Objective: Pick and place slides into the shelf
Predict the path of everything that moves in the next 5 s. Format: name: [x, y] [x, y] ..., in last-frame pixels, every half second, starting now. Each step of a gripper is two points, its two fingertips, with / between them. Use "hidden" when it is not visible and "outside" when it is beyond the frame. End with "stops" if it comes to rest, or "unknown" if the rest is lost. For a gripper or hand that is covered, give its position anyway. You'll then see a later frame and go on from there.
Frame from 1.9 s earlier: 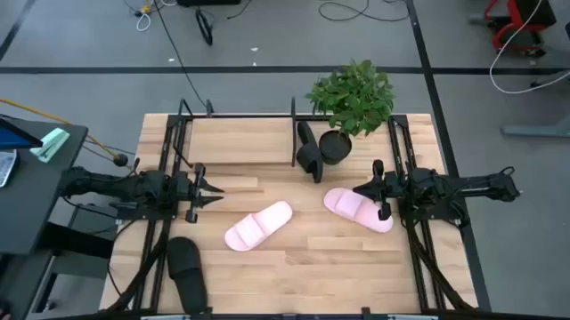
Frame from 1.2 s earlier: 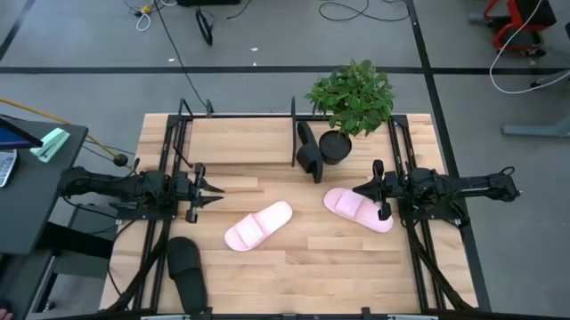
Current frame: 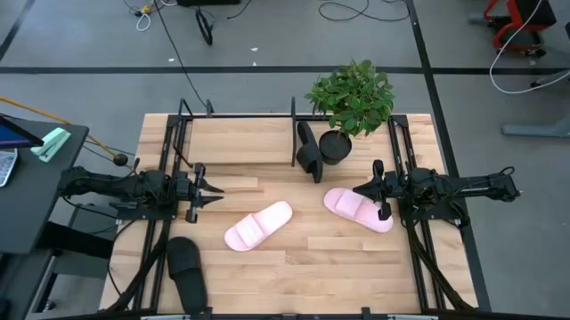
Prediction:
robot's left gripper: [224, 192]/[224, 197] [224, 192]/[224, 197] [224, 192]/[223, 198] [224, 192]/[223, 197] [224, 192]/[224, 197] [224, 192]/[224, 197] [224, 192]/[223, 198] [224, 192]/[224, 197] [224, 192]/[223, 196] [220, 185]/[219, 189] [232, 176]/[232, 179]
robot's right gripper: [352, 191]/[352, 190] [352, 191]/[352, 190] [352, 191]/[352, 190] [352, 191]/[352, 190] [352, 191]/[352, 190] [352, 191]/[352, 190] [352, 191]/[352, 190] [352, 191]/[352, 190] [352, 191]/[352, 190] [360, 180]/[360, 179] [390, 168]/[390, 168]

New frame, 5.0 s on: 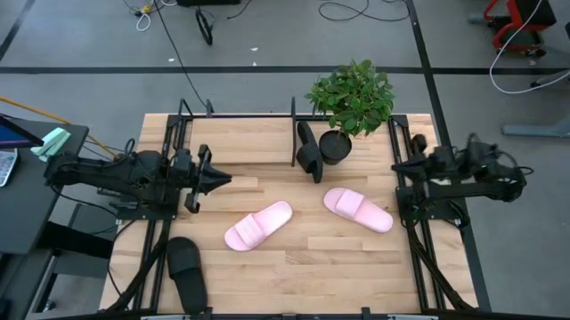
robot's left gripper: [232, 176]/[232, 179] [241, 161]/[241, 163] [236, 155]/[236, 157] [238, 158]/[238, 159] [239, 153]/[239, 157] [239, 158]/[239, 162] [236, 163]/[237, 167] stops
robot's right gripper: [390, 168]/[390, 168] [393, 162]/[393, 162] [370, 155]/[370, 154] [363, 154]/[363, 154] [366, 161]/[366, 157] [382, 176]/[383, 172] [384, 202]/[388, 196] [374, 213]/[380, 202] [373, 213]/[380, 199] [374, 214]/[383, 200] [368, 219]/[377, 206]

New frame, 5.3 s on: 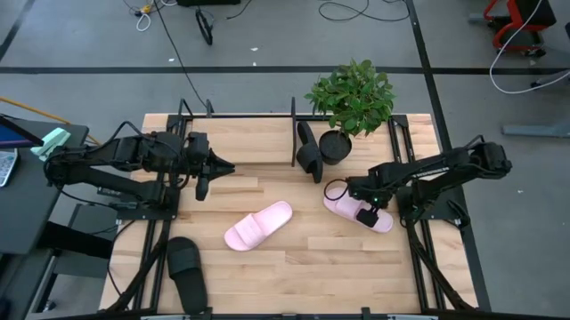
pink slide sandal: [358, 209] [358, 210] [358, 210] [357, 211] [350, 208] [331, 193] [311, 184] [290, 187] [275, 186] [264, 195] [258, 194]
robot's left gripper: [235, 166]/[235, 169] [234, 166]/[235, 170] [234, 166]/[235, 169] [234, 165]/[235, 168] [234, 166]/[235, 167] [234, 165]/[235, 168] [234, 166]/[236, 173] [233, 174]/[235, 182] [229, 188]/[231, 193] [222, 198]/[231, 204] [227, 203]/[237, 210]
robot's right gripper: [369, 222]/[378, 208] [370, 223]/[378, 211] [373, 217]/[376, 212] [376, 212]/[377, 211] [372, 208]/[372, 208] [352, 181]/[352, 181] [337, 165]/[337, 164] [307, 162]/[307, 161] [291, 155]/[291, 154] [279, 169]/[279, 169] [274, 166]/[273, 165]

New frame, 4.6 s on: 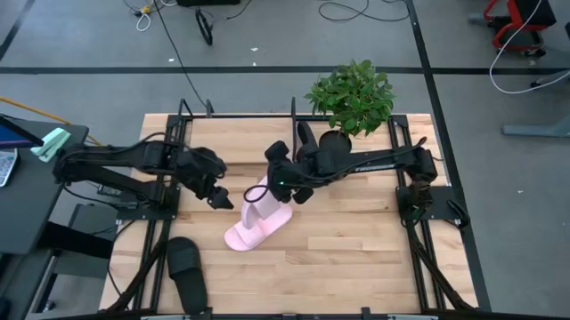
pink slide sandal: [262, 198] [256, 192] [256, 191] [253, 187] [251, 184] [251, 184] [250, 183] [240, 162] [236, 142] [222, 126] [208, 116]
robot's left gripper: [224, 200]/[233, 207] [228, 203]/[238, 211] [232, 202]/[243, 210] [233, 198]/[243, 203] [233, 199]/[242, 201] [235, 194]/[242, 195] [237, 194]/[238, 194] [227, 183]/[229, 183] [231, 168]/[232, 168] [221, 154]/[222, 153] [205, 146]/[205, 145]
robot's right gripper: [277, 171]/[277, 171] [273, 164]/[273, 164] [271, 168]/[271, 167] [272, 162]/[272, 162] [272, 161]/[272, 161] [270, 162]/[270, 162] [270, 165]/[269, 160] [274, 161]/[272, 146] [274, 159]/[276, 143] [257, 152]/[261, 139] [250, 128]/[255, 119]

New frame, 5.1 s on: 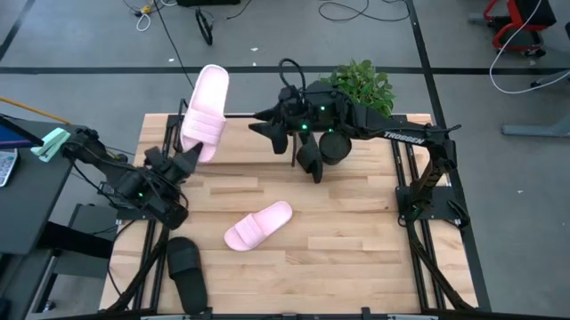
pink slide sandal: [205, 114] [188, 100] [194, 116] [199, 124] [202, 128] [206, 132] [208, 139] [210, 145] stops
robot's left gripper: [201, 143]/[202, 142] [185, 130]/[186, 129] [196, 144]/[196, 144] [205, 153]/[205, 153] [211, 158]/[212, 157] [208, 156]/[208, 155] [207, 159]/[208, 158] [210, 166]/[211, 165] stops

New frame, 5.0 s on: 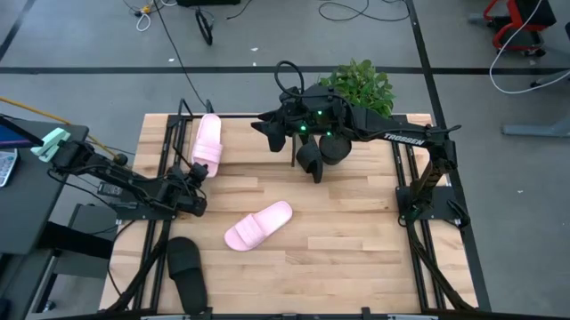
robot's left gripper: [206, 166]/[206, 165] [205, 165]/[206, 164] [204, 166]/[205, 164] [203, 168]/[207, 164] [205, 176]/[212, 170] [210, 180]/[216, 175] [218, 185]/[221, 180] [227, 191]/[228, 190] [229, 195]/[230, 198] [239, 227]/[241, 233] [229, 226]/[233, 236]
robot's right gripper: [251, 125]/[258, 117] [252, 126]/[258, 118] [252, 126]/[258, 118] [252, 126]/[258, 119] [253, 128]/[259, 121] [255, 133]/[261, 125] [257, 145]/[263, 137] [267, 197]/[273, 188] [286, 222]/[293, 212] [289, 224]/[297, 217] [286, 208]/[296, 206]

